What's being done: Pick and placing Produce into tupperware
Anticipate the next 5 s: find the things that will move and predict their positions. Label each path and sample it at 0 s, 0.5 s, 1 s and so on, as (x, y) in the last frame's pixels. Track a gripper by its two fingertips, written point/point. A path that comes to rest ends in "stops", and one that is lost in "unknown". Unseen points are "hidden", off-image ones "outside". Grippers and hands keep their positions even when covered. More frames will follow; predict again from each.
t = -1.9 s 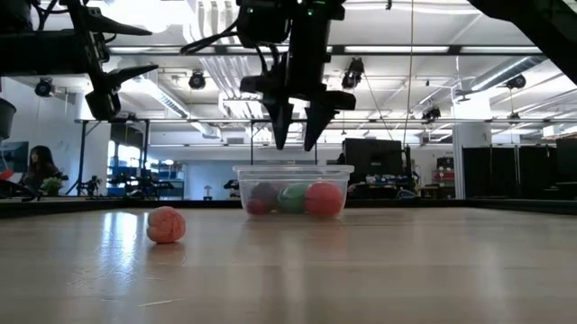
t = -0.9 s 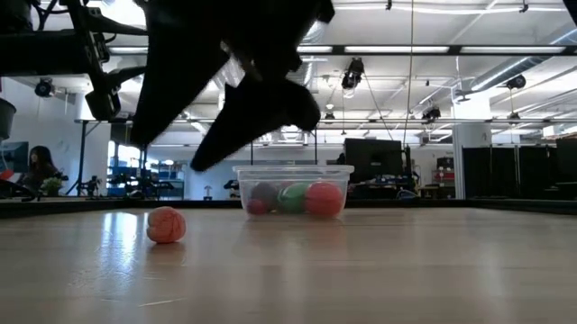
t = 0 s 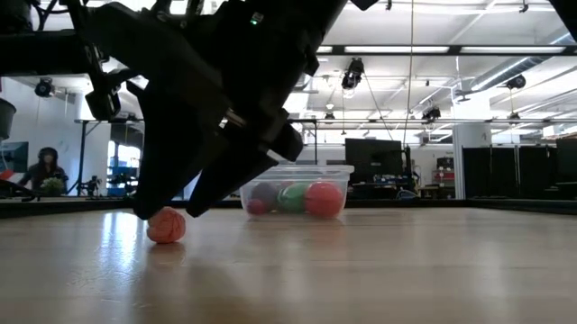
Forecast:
small peach-colored fruit: (166, 225) (166, 225) (167, 225) (173, 224) (183, 223) (279, 130) (316, 127) (303, 183) (293, 206) stops
right gripper: (142, 218)/(193, 216) (135, 240)/(185, 232) (142, 234)/(185, 228) (150, 236)/(188, 226) (168, 240)/(195, 232) (269, 144)/(286, 137) (309, 137)/(321, 134) (289, 163)/(310, 161) (255, 99)/(283, 108) (228, 10)/(259, 31) outside

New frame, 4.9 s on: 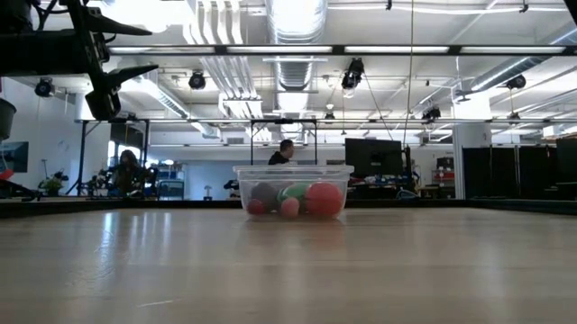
right gripper: outside outside outside outside outside outside outside outside (479, 17)/(462, 46) (472, 41)/(458, 76) (472, 41)/(458, 76)

